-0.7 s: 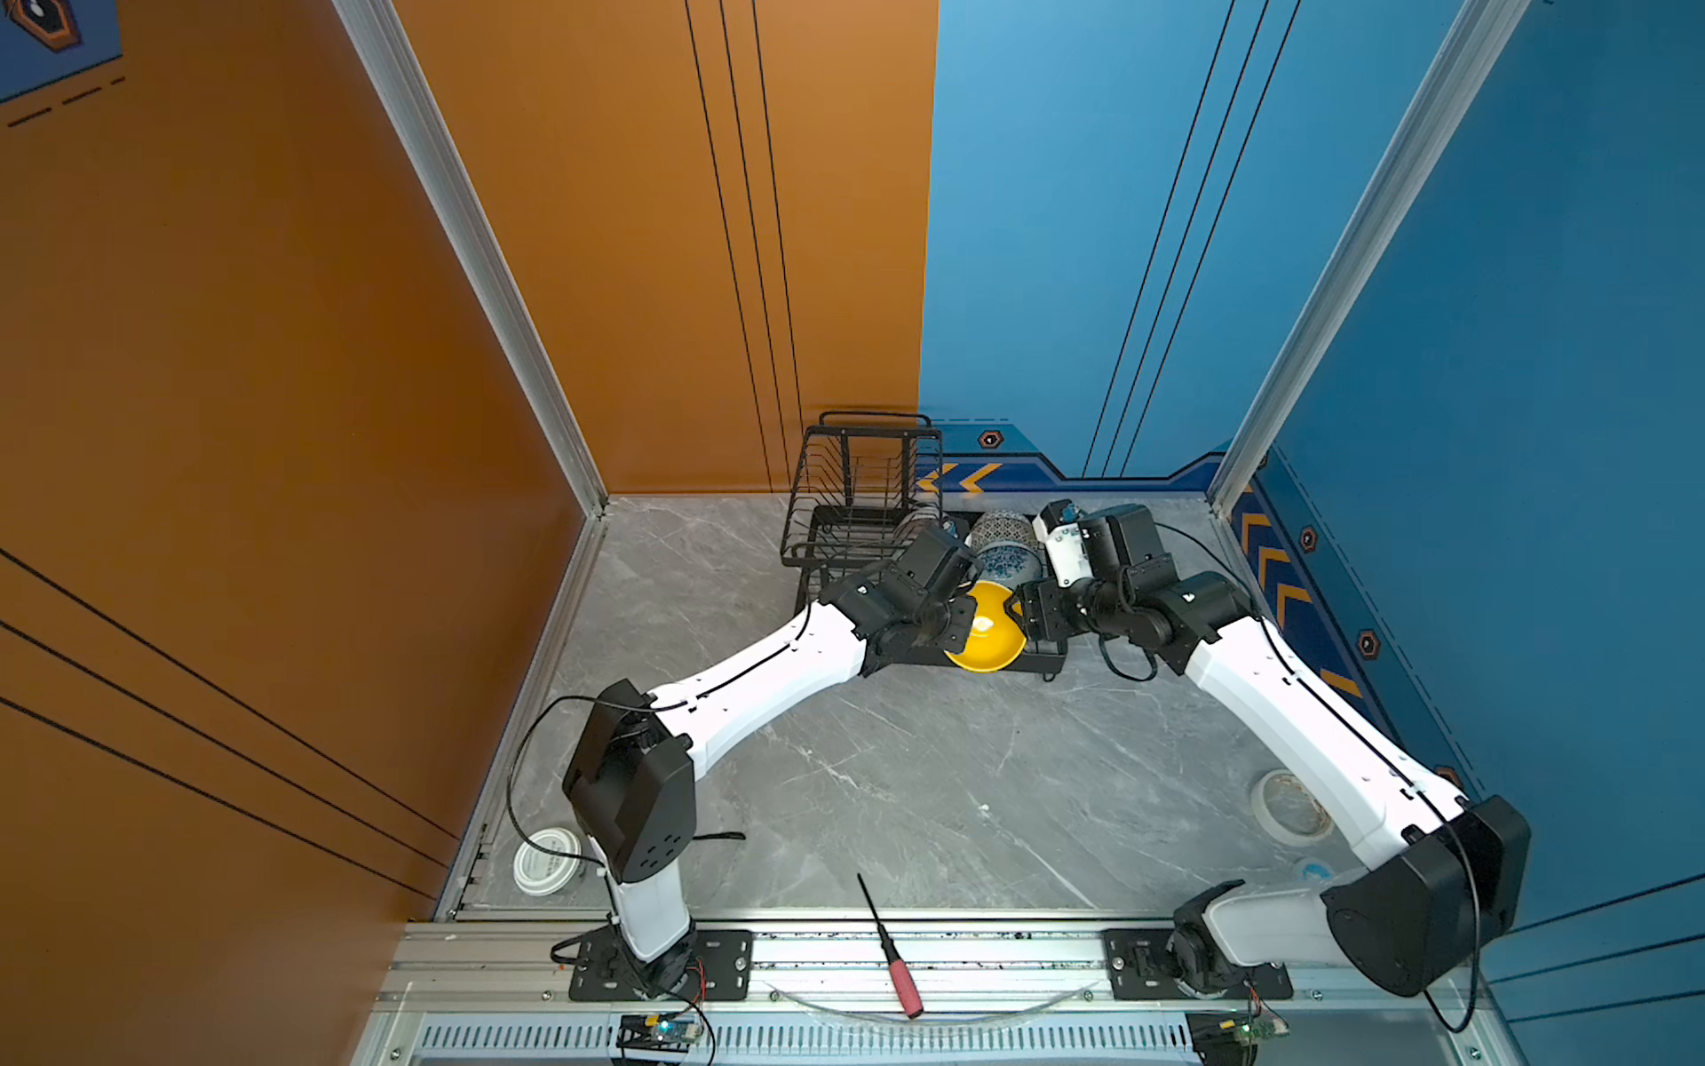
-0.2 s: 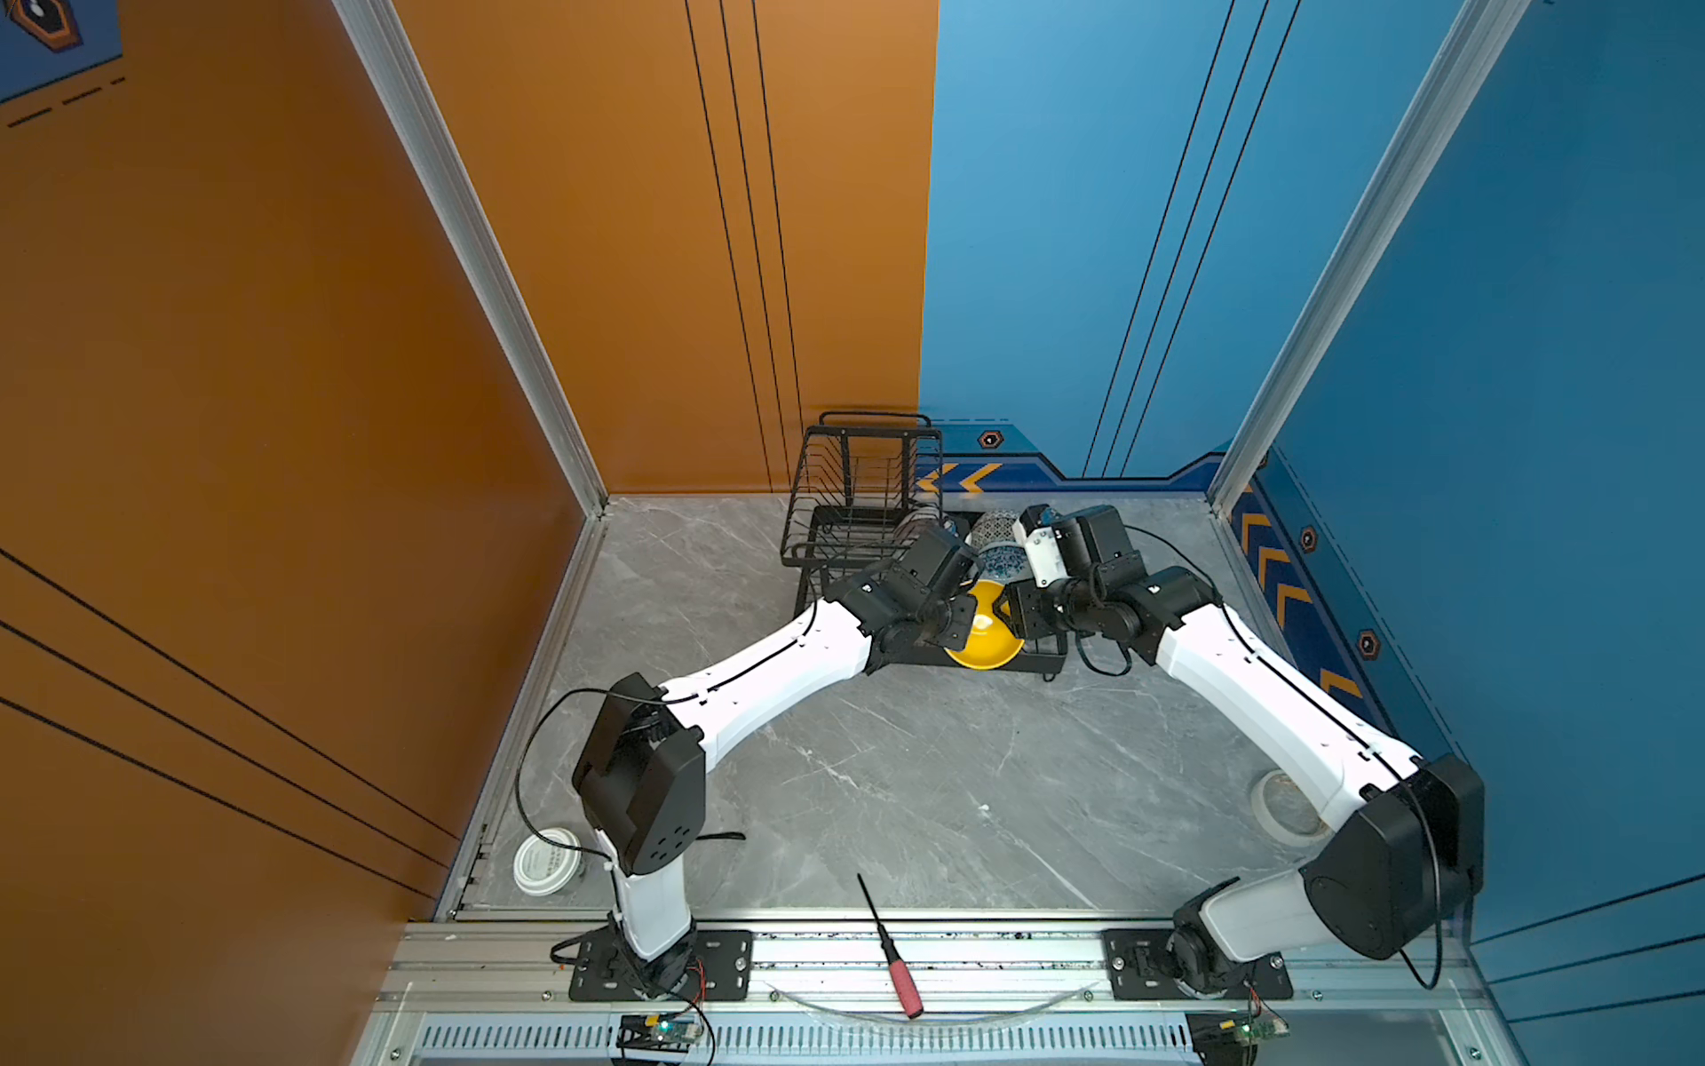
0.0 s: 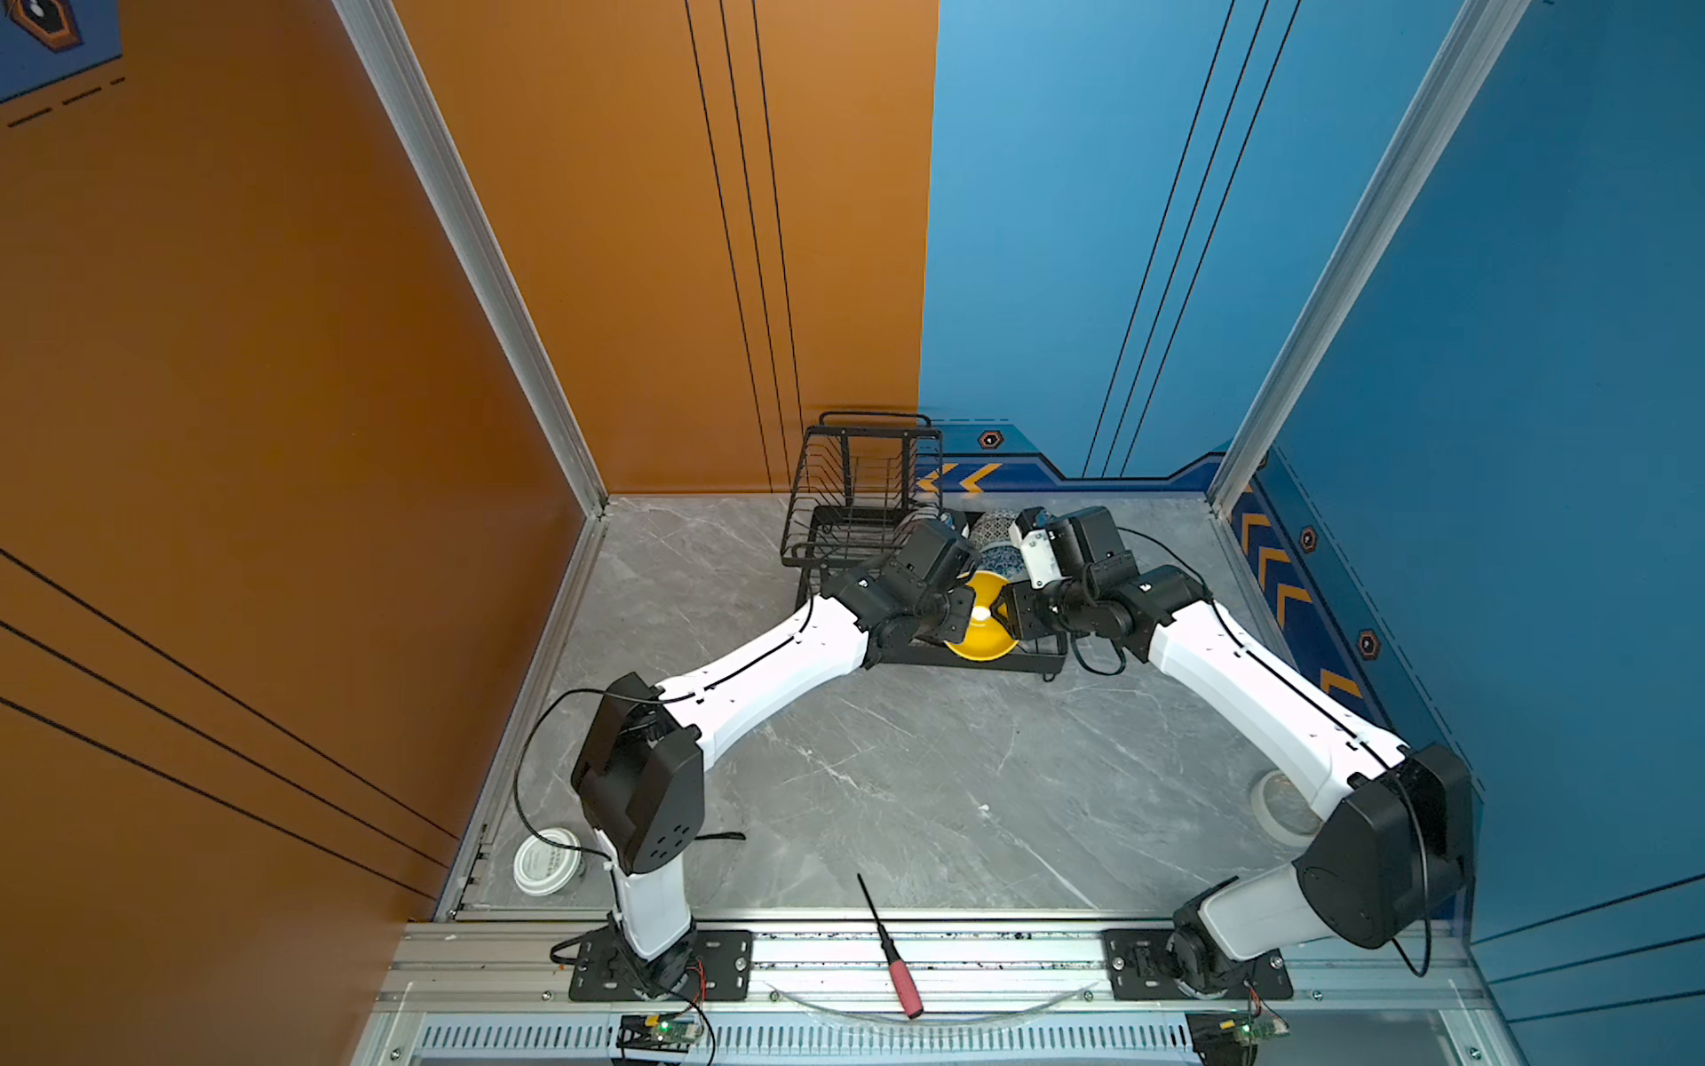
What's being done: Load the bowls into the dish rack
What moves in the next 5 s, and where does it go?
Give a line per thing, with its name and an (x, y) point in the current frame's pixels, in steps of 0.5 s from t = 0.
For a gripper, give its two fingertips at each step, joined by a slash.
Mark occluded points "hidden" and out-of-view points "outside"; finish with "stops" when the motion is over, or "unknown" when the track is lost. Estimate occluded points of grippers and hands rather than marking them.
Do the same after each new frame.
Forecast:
yellow bowl: (980, 616) (983, 613) (985, 613) (990, 613) (1015, 605) stops
left gripper: (954, 629)/(967, 624) (954, 627)/(969, 624) (956, 628)/(972, 624) (935, 640)/(977, 632) (903, 650)/(948, 645) (895, 652)/(940, 652) (889, 653)/(934, 656) stops
right gripper: (996, 610)/(1020, 629) (1001, 610)/(1020, 627) (1004, 610)/(1020, 624) (1011, 608)/(1025, 621) (1027, 595)/(1043, 607) (1011, 599)/(1026, 599) (1001, 604)/(1014, 596) stops

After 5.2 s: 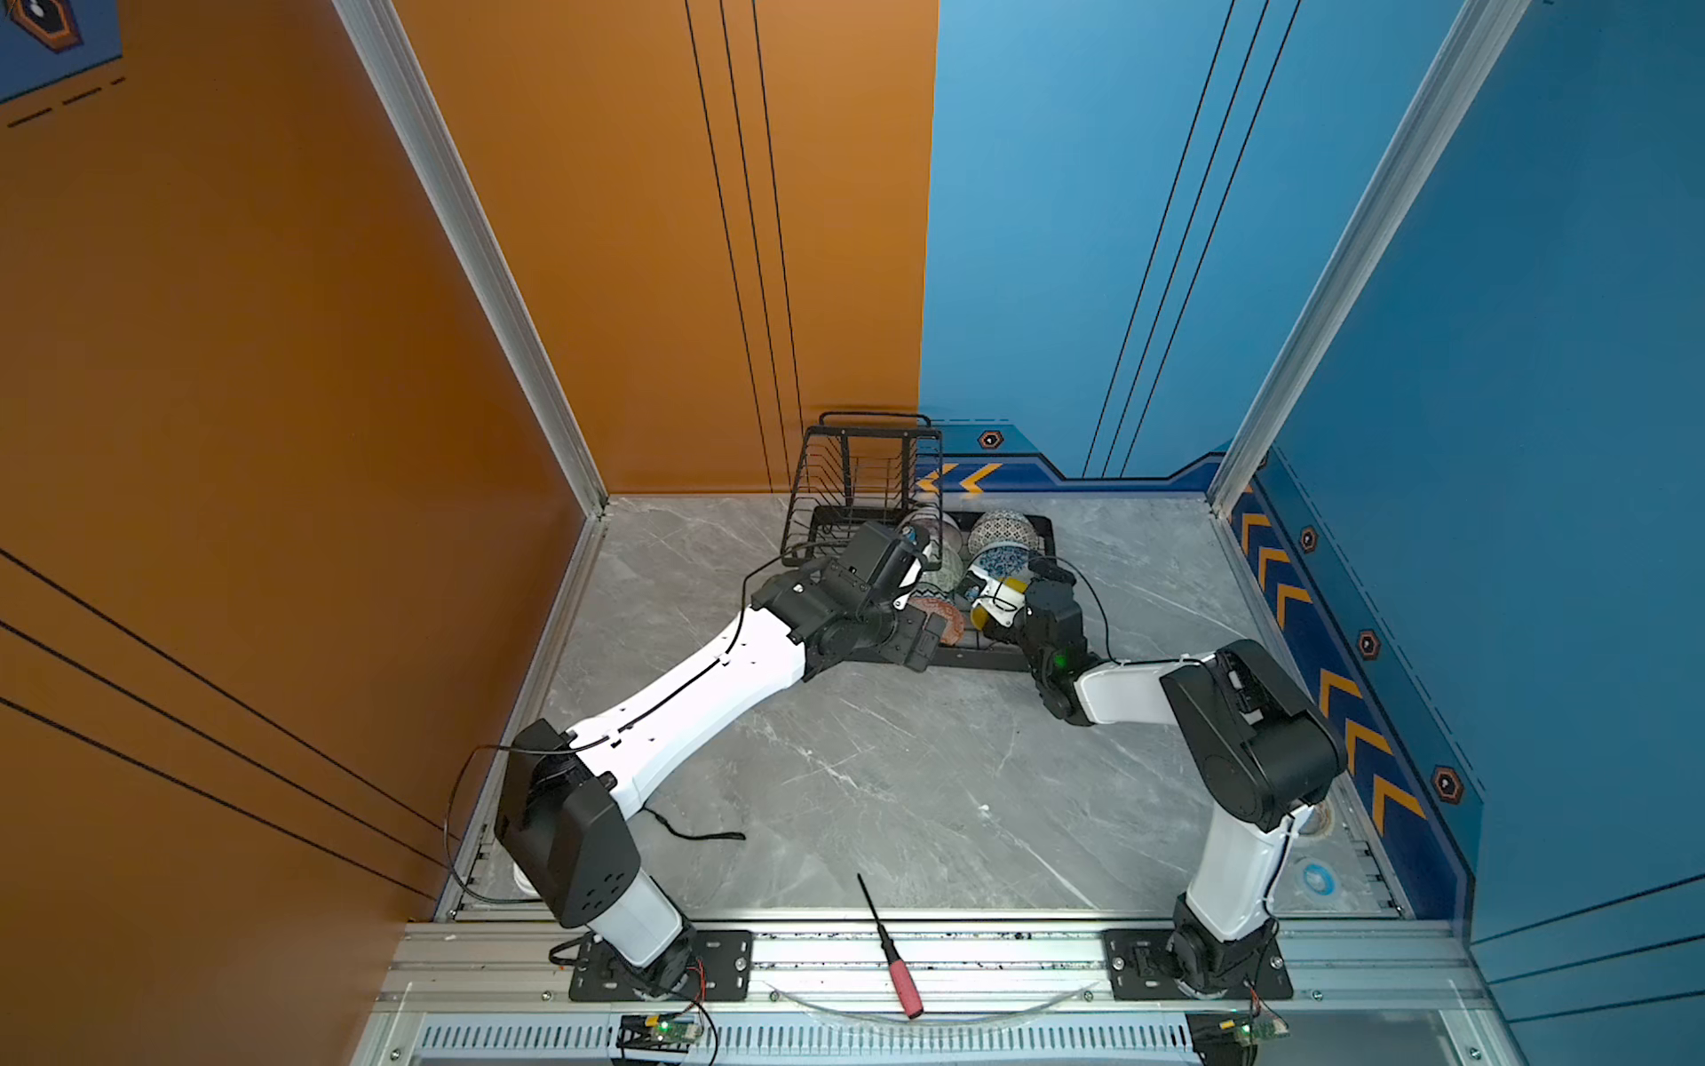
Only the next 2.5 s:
left gripper: (879, 653)/(924, 661) (873, 653)/(919, 659) (849, 663)/(892, 669) (743, 653)/(801, 656) (664, 651)/(733, 645) (639, 664)/(709, 648)
right gripper: (994, 616)/(1018, 602) (1003, 625)/(1031, 604) (1039, 626)/(1067, 602) (1105, 622)/(1151, 617) (1121, 632)/(1180, 640) (1103, 648)/(1162, 656)

